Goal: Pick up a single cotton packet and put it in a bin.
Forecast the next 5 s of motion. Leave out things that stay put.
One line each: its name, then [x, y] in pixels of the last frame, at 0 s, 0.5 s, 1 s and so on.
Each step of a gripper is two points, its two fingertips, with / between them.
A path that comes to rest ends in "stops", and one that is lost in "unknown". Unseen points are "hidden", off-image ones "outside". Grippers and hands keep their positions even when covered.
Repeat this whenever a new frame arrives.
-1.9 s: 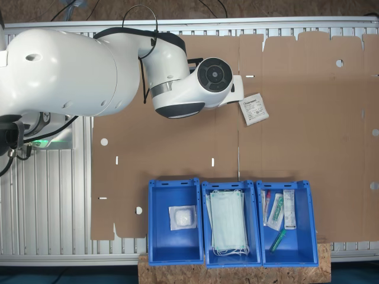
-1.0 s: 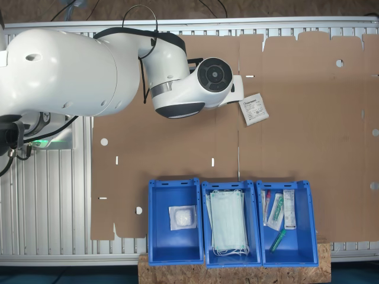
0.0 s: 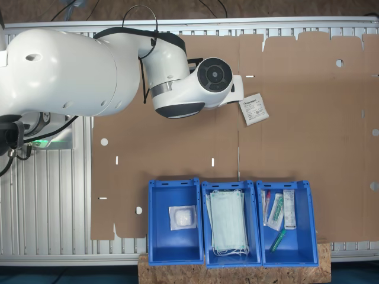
gripper: [217, 102]/[192, 105] [217, 102]/[192, 105] [217, 102]/[192, 105] [217, 102]/[192, 105] [217, 102]/[192, 105] [217, 102]/[192, 105] [217, 102]/[192, 105] [219, 102]/[193, 105] [227, 99]/[199, 102] [243, 94]/[212, 98] [254, 92]/[222, 96]

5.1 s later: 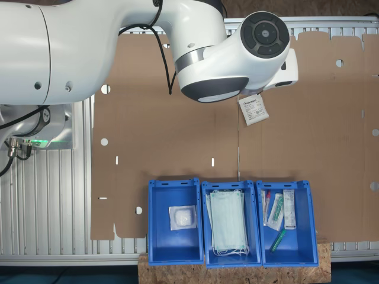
gripper: [257, 92]/[225, 96] [262, 93]/[230, 97] [268, 93]/[238, 98] [271, 92]/[243, 102] [270, 93]/[245, 104] [267, 94]/[244, 107] [268, 98]/[246, 111] [270, 109]/[248, 121] [270, 110]/[248, 122] [269, 109]/[247, 121] [265, 110]/[243, 121]

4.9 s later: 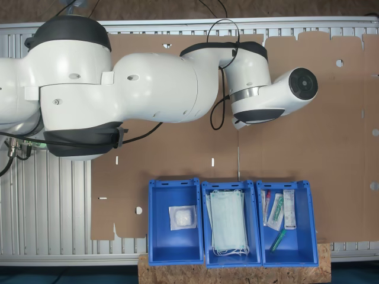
white printed cotton packet: [253, 109] [254, 110] [254, 110] [254, 110] [254, 110] [255, 111] [255, 111] [255, 111] [257, 110] [266, 107] [257, 113]
gripper: [266, 109]/[244, 121] [263, 110]/[242, 121] [263, 110]/[242, 121] [263, 110]/[242, 121] [263, 110]/[242, 121] [261, 111]/[244, 120] [254, 115]/[251, 116] [254, 115]/[251, 116] [254, 115]/[251, 116] [263, 112]/[260, 113] [259, 114]/[256, 116]

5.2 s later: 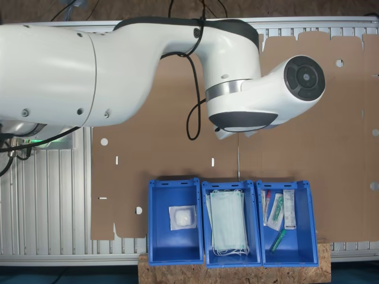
gripper: [247, 123]/[244, 125] [214, 152]/[210, 154] [193, 182]/[189, 183] [186, 212]/[182, 213] [184, 223]/[180, 224] [185, 224]/[181, 225] [186, 224]/[182, 225] [186, 224]/[182, 225] [194, 222]/[174, 229] [198, 221]/[168, 231] [198, 221]/[168, 232]

